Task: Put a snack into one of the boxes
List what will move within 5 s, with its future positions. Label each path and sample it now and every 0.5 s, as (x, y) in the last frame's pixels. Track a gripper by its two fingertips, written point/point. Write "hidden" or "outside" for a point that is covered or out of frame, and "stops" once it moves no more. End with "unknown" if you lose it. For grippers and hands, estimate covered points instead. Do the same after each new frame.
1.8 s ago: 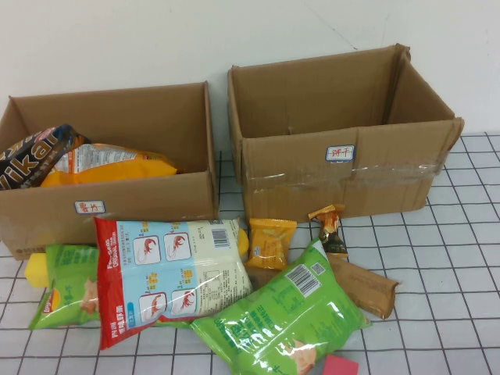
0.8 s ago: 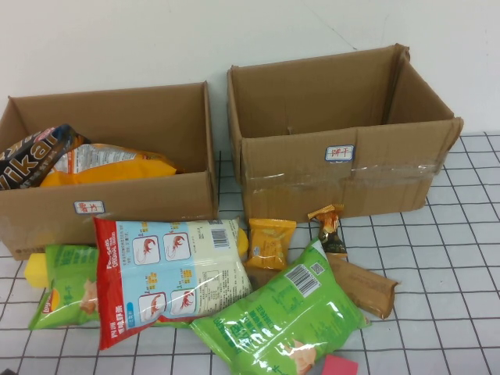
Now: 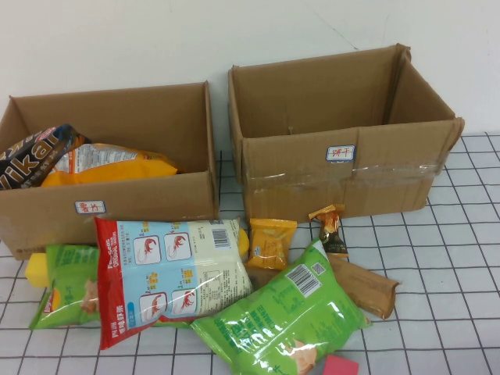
red and blue shrimp cracker bag: (170, 277) (170, 277) (170, 277) (173, 280) (179, 286) (183, 284) (172, 247) (110, 121) (76, 45) (110, 93) (119, 107)
green chip bag: (282, 322) (282, 322) (282, 322) (286, 325) (295, 332) (300, 336) stops
robot's left gripper: outside (53, 270)/(76, 267) (94, 239)/(127, 225) (113, 232)/(143, 218) (139, 226)/(160, 215) (155, 227)/(158, 226) (151, 170)/(154, 169) (63, 6)/(68, 6) outside (81, 14)/(118, 15) outside

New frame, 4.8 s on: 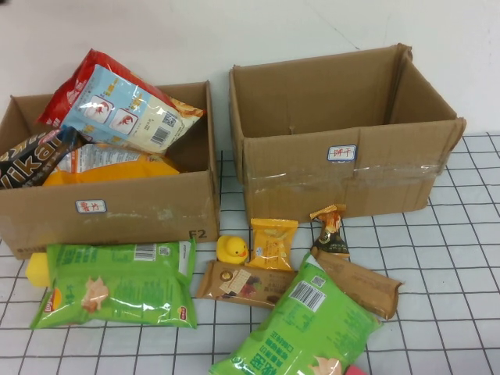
small black and gold snack packet: (329, 230) (329, 230) (329, 230) (329, 230) (329, 230) (329, 230) (329, 230) (329, 230) (330, 225) (334, 200) (327, 111)
robot's left gripper: outside (54, 106)/(54, 106) (6, 272)/(6, 272) outside outside outside outside stops
robot's right gripper: outside outside outside outside (399, 208)/(399, 208) (323, 229)/(368, 211) (303, 238)/(347, 224) (304, 237)/(347, 226) (322, 233)/(329, 231) (347, 207)/(354, 204) (343, 7)/(350, 3)

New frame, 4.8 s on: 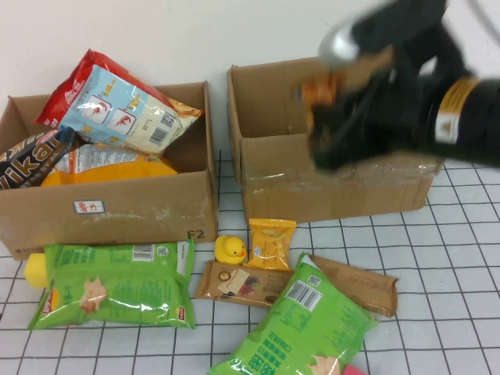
robot's right gripper: (321, 103)/(328, 98) (342, 12)/(375, 6) (341, 33)/(382, 19) (321, 172)/(324, 165) (251, 292)/(250, 250) (252, 303)/(254, 262) (252, 314)/(256, 274) (255, 309)/(259, 270) (260, 323)/(265, 284) (241, 294)/(244, 278) (244, 304)/(255, 261)

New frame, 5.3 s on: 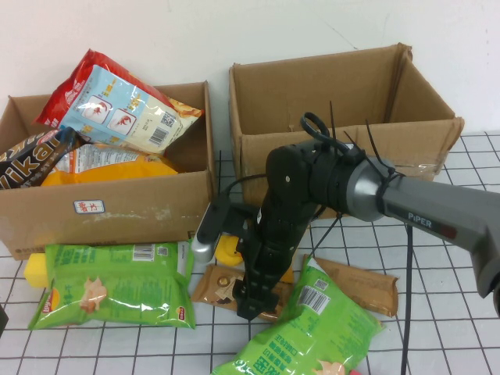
brown biscuit bar with berry picture: (245, 293) (245, 293) (247, 288) (245, 172) (322, 92) hidden hidden hidden hidden hidden hidden
green chip bag: (305, 341) (305, 341) (319, 341) (312, 343) stops
robot's left gripper: outside outside outside outside outside outside (8, 320)/(8, 320) (11, 322)/(11, 322) (16, 326)/(16, 326) (40, 346)/(40, 346) (53, 359)/(53, 359)
robot's right gripper: (246, 316)/(257, 275) (243, 313)/(251, 284) (247, 306)/(254, 276) (242, 186)/(258, 155) (317, 24)/(351, 7) (360, 32)/(387, 23) outside outside outside outside outside

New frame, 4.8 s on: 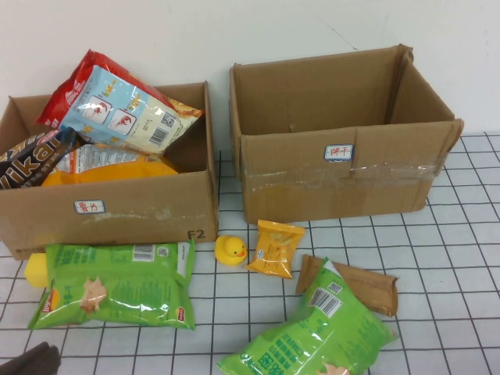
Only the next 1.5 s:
robot's left gripper: (50, 356)/(50, 356) (53, 359)/(53, 359) (54, 361)/(54, 361) outside

